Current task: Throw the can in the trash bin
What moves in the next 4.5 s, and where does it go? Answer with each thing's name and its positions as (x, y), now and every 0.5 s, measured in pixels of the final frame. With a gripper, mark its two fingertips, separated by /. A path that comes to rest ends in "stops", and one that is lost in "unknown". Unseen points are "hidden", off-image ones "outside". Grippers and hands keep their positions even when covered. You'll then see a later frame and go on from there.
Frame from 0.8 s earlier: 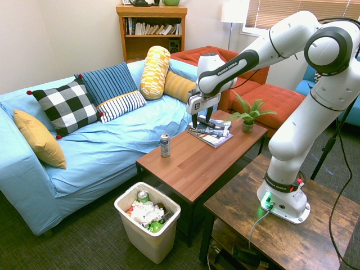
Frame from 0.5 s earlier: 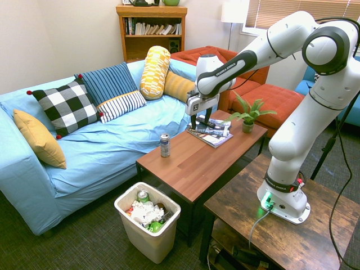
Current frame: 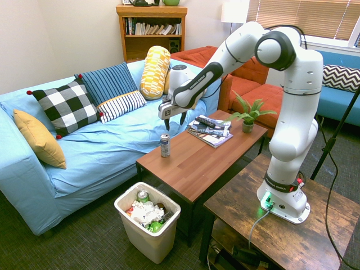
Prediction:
silver drink can: (165, 145) (165, 145) (165, 145) (165, 145) (165, 145) (166, 145) (152, 149) (142, 170) (141, 189) (142, 197)
robot gripper: (168, 130)/(181, 125) (162, 134)/(175, 129) (157, 138)/(171, 133) (159, 143)/(172, 138) (159, 146)/(172, 141) (161, 144)/(170, 140) (147, 148)/(155, 144) (137, 170)/(145, 165) (135, 189)/(144, 184) (136, 196)/(147, 190)

